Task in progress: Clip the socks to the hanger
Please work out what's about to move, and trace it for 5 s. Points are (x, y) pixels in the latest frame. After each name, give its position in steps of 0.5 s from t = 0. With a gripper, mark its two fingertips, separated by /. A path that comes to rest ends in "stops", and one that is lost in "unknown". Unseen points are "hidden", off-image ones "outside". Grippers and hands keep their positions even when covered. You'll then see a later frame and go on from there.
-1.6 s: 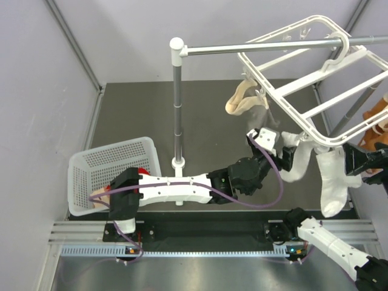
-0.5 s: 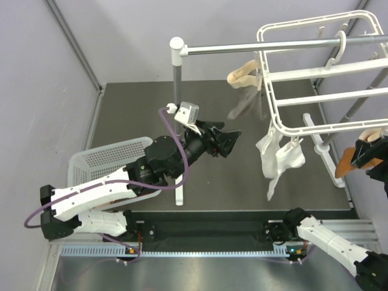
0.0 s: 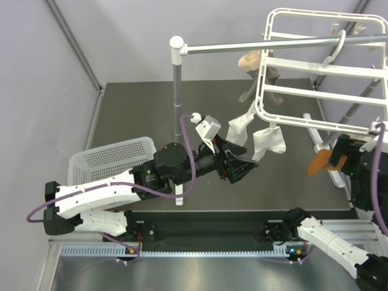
white plastic clip hanger: (326, 71) (320, 67) (315, 63) (315, 62) (316, 63) (310, 70) (308, 78) (313, 85) (313, 81) stops
orange socks with cream cuffs: (330, 159) (303, 156) (281, 154) (282, 152) (287, 154) (282, 154) (263, 149) (229, 139) (235, 140) (252, 140) (252, 143)
white sock: (267, 141) (253, 128) (242, 117) (245, 120) (238, 122) (231, 124) (230, 111) (239, 83) (243, 84) (238, 91) (238, 91)
white sock: (240, 127) (230, 116) (225, 106) (239, 104) (230, 105) (223, 108) (219, 101) (228, 85) (260, 78) (255, 79) (254, 80)
grey socks with beige cuffs: (259, 74) (265, 63) (270, 53) (270, 53) (267, 56) (261, 65) (271, 75) (300, 83) (319, 80) (320, 81) (316, 76)
robot's left gripper: (247, 150)/(259, 163) (252, 160)/(263, 176) (254, 160)/(271, 177) (262, 153)/(283, 168) (279, 155)/(279, 155) (278, 153)/(278, 153) (237, 138)/(237, 138) (203, 135)/(203, 135) (188, 136)/(206, 140) (246, 147)/(259, 160) (281, 143)/(297, 160)
robot's right gripper: (338, 143)/(371, 150) (296, 144)/(316, 140) (270, 146)/(283, 139) (265, 144)/(277, 140) (270, 146)/(284, 141) (308, 145)/(332, 142) (337, 139)/(369, 141) (318, 128)/(339, 129) (292, 125)/(315, 122) (281, 137)/(304, 130) (314, 132)/(344, 129)

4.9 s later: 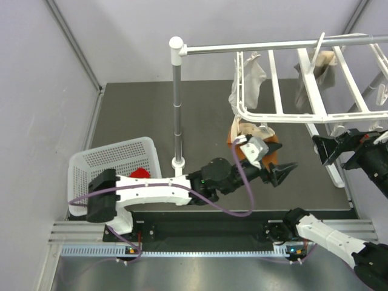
white plastic clip hanger: (315, 81) (314, 80) (312, 79) (311, 78) (314, 79) (314, 78) (310, 79) (306, 78) (304, 78) (306, 79) (308, 80)
orange socks with cream cuffs: (252, 144) (247, 140) (242, 136) (239, 132) (247, 142) (248, 146) (235, 135) (231, 130) (230, 129) stops
white sock: (238, 91) (239, 88) (240, 85) (239, 83) (238, 85) (237, 89) (238, 85) (241, 75) (243, 71) (246, 69) (246, 68)
white sock: (254, 81) (255, 78) (256, 75) (256, 73) (257, 77) (257, 76) (261, 73) (267, 70) (268, 68) (270, 67) (271, 66)
grey socks with beige cuffs: (316, 76) (314, 77) (312, 78) (311, 78) (317, 78) (315, 77) (318, 79) (323, 82) (323, 85) (325, 86) (327, 87)
robot's left gripper: (281, 145)/(296, 162) (262, 129)/(283, 141) (240, 122)/(263, 132) (244, 128)/(264, 140) (276, 137)/(291, 153) (293, 142)/(307, 160) (300, 141)/(314, 160) (292, 136)/(306, 156) (286, 133)/(293, 150) (296, 138)/(300, 156) (296, 134)/(301, 152)
robot's right gripper: (313, 133)/(343, 129) (306, 130)/(336, 126) (303, 130)/(327, 124) (291, 128)/(309, 122) (306, 126)/(325, 120) (326, 125)/(330, 124) (311, 129)/(314, 128) (300, 132)/(302, 131) (295, 134)/(297, 133) stops

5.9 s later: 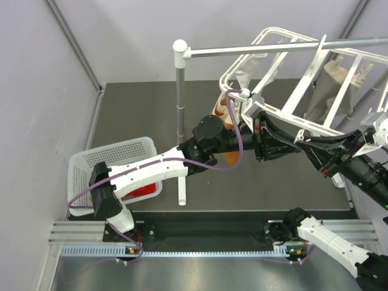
white plastic clip hanger: (307, 83) (308, 80) (308, 75) (305, 72) (299, 72) (301, 80) (299, 83) (299, 83) (299, 84) (300, 80) (300, 76)
white sock: (246, 71) (247, 69) (248, 67) (239, 70) (233, 74) (239, 77) (241, 74) (240, 75) (237, 75) (234, 74) (231, 74)
white sock: (271, 69) (272, 66) (274, 63) (263, 60) (254, 62) (262, 70) (265, 71) (266, 73) (265, 74) (258, 72) (253, 71)
grey socks with beige cuffs: (332, 90) (330, 85) (327, 80) (324, 72) (310, 73) (316, 77) (318, 82) (318, 85) (319, 85) (319, 80) (320, 76)
robot's left gripper: (299, 143)/(300, 147) (297, 135)/(300, 138) (293, 136)/(297, 140) (294, 138)/(298, 142) (295, 140)/(299, 144) (286, 138)/(297, 152) (289, 140)/(293, 156) (297, 145)/(299, 156) (299, 145)/(300, 148) (299, 143)/(301, 145) (295, 140)/(298, 142)
robot's right gripper: (296, 138)/(298, 136) (291, 144)/(310, 134) (300, 135)/(316, 133) (296, 131)/(306, 131) (292, 130)/(297, 130) (297, 127)/(299, 127) (293, 130)/(295, 129) (293, 133)/(294, 132) (294, 134)/(295, 133) (291, 139)/(303, 135) (294, 134)/(308, 134)

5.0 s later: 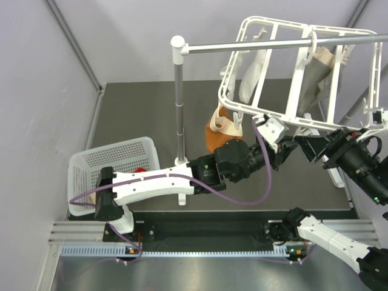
red sock with beige cuff: (121, 184) (121, 184) (121, 184) (121, 184) hidden (121, 184) (121, 184) (121, 184) (123, 178) (126, 161) (135, 150)
orange socks with cream cuffs: (223, 132) (235, 138) (226, 144) (230, 140) (232, 145) stops
white sock: (231, 74) (230, 75) (220, 82) (225, 83) (222, 74) (219, 78) (224, 81) stops
white sock: (253, 71) (250, 61) (242, 68) (246, 67) (245, 65) (242, 65) (244, 63) stops
grey socks with beige cuffs: (320, 76) (302, 73) (299, 73) (302, 72) (300, 71) (299, 71) (300, 70) stops
robot's left gripper: (295, 140)/(298, 142) (295, 142)/(298, 145) (294, 142)/(297, 145) (287, 143)/(304, 159) (228, 144)/(244, 155) (163, 150)/(174, 150) (126, 164)/(135, 156) (134, 182)/(143, 172) (137, 177)/(137, 177) (127, 157)/(127, 157) (137, 143)/(137, 143)
robot's right gripper: (295, 134)/(309, 134) (295, 131)/(304, 132) (294, 130)/(301, 131) (299, 127)/(300, 127) (301, 127)/(303, 128) (303, 127)/(305, 128) (302, 128)/(304, 128) stops

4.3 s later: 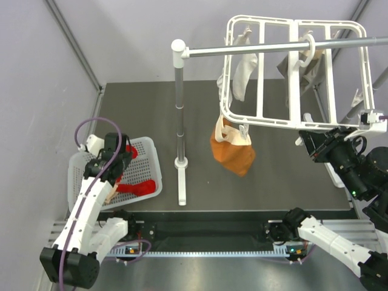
red sock with beige cuff: (123, 165) (132, 154) (138, 144) (135, 142) (133, 140) (130, 155) (128, 173) (126, 189) (127, 170) (141, 151) (184, 150)
white sock: (225, 83) (225, 82) (224, 82) (223, 79) (222, 77) (223, 79) (223, 81) (224, 82) (225, 82) (224, 79) (222, 76)
robot's left gripper: (125, 157)/(125, 157) (137, 149)/(137, 149) (132, 134)/(132, 134) (131, 140)/(131, 140) (128, 132)/(128, 132) (106, 169)/(120, 151) (123, 178)/(135, 165) (131, 188)/(138, 178) (134, 181)/(134, 181) (141, 147)/(141, 147) (172, 148)/(172, 148)

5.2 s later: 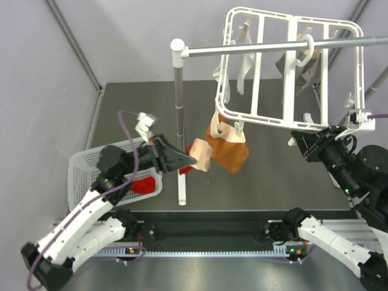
white plastic clip hanger: (290, 72) (288, 72) (289, 74) (287, 74) (286, 75) (287, 75) (286, 76) (285, 76) (289, 77) (295, 81) (297, 82)
red sock with beige cuff: (198, 156) (251, 166) (255, 152) (263, 150) (267, 149) (270, 148) (271, 149) (273, 150) (272, 147) (257, 131) (237, 129)
orange socks with cream cuffs: (227, 142) (229, 138) (220, 132) (222, 135) (220, 138) (222, 140) (222, 139) (222, 138) (226, 141) (227, 140) (209, 95)
white sock: (222, 78) (215, 75) (222, 80) (219, 79) (217, 81) (219, 83) (221, 81) (223, 78) (221, 80) (234, 78) (266, 71)
white sock: (245, 59) (238, 61) (244, 62) (241, 63) (238, 64) (240, 64) (241, 64) (242, 64) (242, 65) (256, 71) (289, 78)
grey socks with beige cuffs: (299, 64) (295, 65) (299, 67) (297, 67) (295, 67) (295, 68) (294, 68) (294, 68) (299, 67) (321, 79) (333, 110)
robot's left gripper: (196, 158)/(196, 158) (249, 167)/(249, 167) (261, 153)/(261, 153) (266, 146)/(266, 146) (270, 148)/(270, 148) (272, 148)/(272, 148) (275, 150)/(275, 150) (275, 150)/(275, 150) (273, 147)/(273, 147) (252, 136)/(252, 136) (235, 130)/(235, 130)
robot's right gripper: (294, 130)/(295, 130) (292, 129)/(294, 129) (291, 130)/(293, 130) (290, 130)/(292, 130) (289, 131)/(291, 131) (290, 131)/(291, 131) (289, 131)/(290, 131) (287, 130)/(288, 130) (282, 136)/(297, 135) (304, 156)/(319, 143) (293, 163)/(305, 146)

